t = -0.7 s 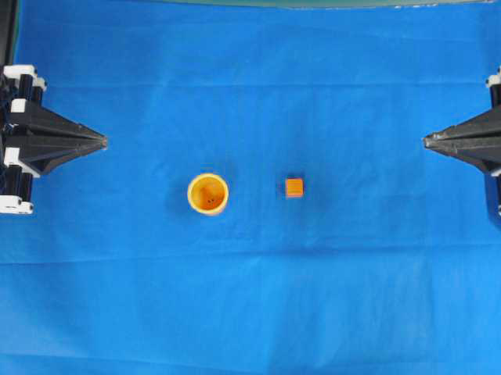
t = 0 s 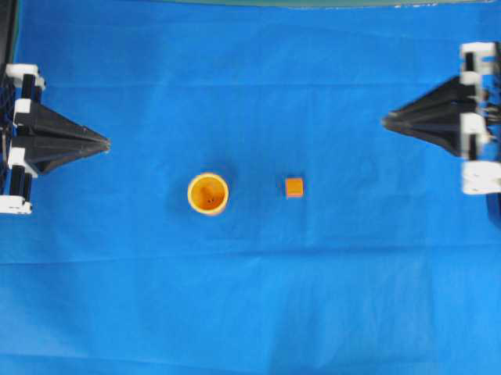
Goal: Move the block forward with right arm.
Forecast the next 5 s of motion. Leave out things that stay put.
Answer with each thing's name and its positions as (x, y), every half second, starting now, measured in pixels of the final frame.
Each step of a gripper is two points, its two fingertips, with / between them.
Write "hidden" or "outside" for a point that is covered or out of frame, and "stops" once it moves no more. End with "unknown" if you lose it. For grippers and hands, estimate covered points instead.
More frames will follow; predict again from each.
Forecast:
small orange block: (294, 187) (294, 187) (294, 187) (294, 187) (294, 187) (294, 187) (294, 187) (294, 187) (295, 186) (303, 181) (311, 184)
robot's left gripper: (92, 156)/(92, 166) (92, 156)/(92, 166) (90, 154)/(90, 164) (90, 154)/(89, 164) (87, 152)/(87, 162) (86, 150)/(85, 160) (85, 150)/(85, 160) stops
robot's right gripper: (372, 134)/(372, 115) (316, 149)/(320, 133) (300, 163)/(303, 147) (292, 206)/(296, 164) (283, 219)/(279, 173) (280, 207)/(275, 163) (283, 210)/(278, 165) (278, 218)/(274, 174) (275, 214)/(272, 180) (277, 206)/(274, 170) (290, 210)/(285, 170)

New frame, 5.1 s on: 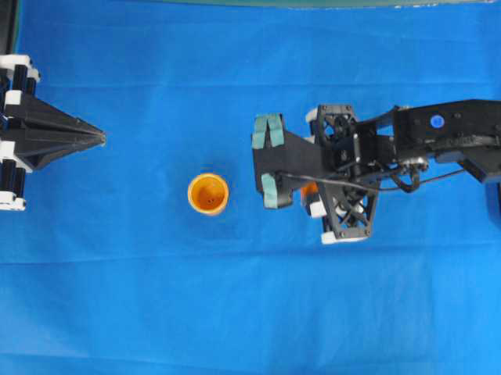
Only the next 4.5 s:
small orange block: (311, 187) (316, 234) hidden hidden hidden hidden hidden hidden hidden hidden
robot's right gripper: (289, 217)/(283, 176) (292, 262)/(286, 218) (297, 331)/(290, 282) outside/(291, 338) outside/(287, 373) outside/(288, 373) outside/(288, 373) outside outside outside/(276, 370)

